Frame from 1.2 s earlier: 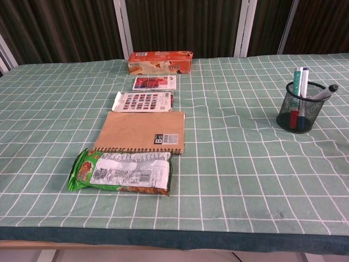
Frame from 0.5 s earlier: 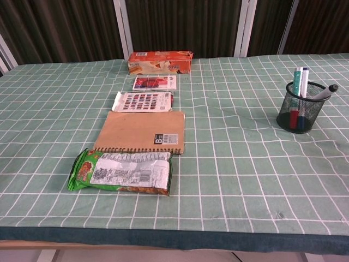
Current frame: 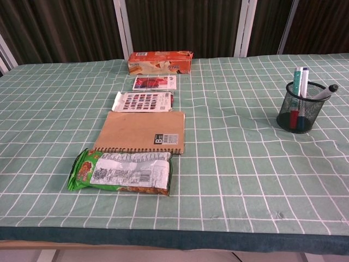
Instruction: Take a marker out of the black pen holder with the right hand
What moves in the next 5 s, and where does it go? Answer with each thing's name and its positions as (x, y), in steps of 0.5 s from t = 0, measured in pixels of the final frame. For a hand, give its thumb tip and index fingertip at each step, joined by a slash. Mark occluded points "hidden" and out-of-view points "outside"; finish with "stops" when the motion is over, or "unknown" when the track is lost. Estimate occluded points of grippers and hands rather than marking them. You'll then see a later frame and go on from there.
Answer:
white marker with black cap: (311, 103) (311, 103) (311, 103) (310, 103) (309, 104) (313, 102) (318, 97) (318, 75) (305, 88) (287, 109) (269, 119)
right robot hand: outside (348, 84)/(346, 68) (331, 92)/(328, 78) (324, 98)/(320, 85) (322, 98)/(322, 87) (325, 93)/(325, 85) (329, 87)/(329, 79) (327, 64)/(327, 56) (312, 76)/(311, 69) (288, 98)/(287, 92) (284, 104)/(277, 82)

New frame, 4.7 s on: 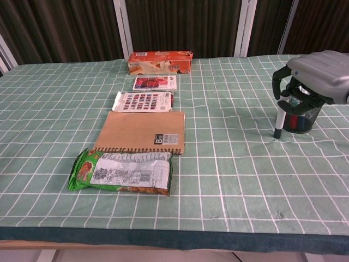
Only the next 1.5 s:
white marker with black cap: (281, 114) (260, 122) (248, 128) (248, 128)
right robot hand: (279, 103)/(277, 98) (288, 105)/(278, 71) (294, 106)/(278, 55) outside

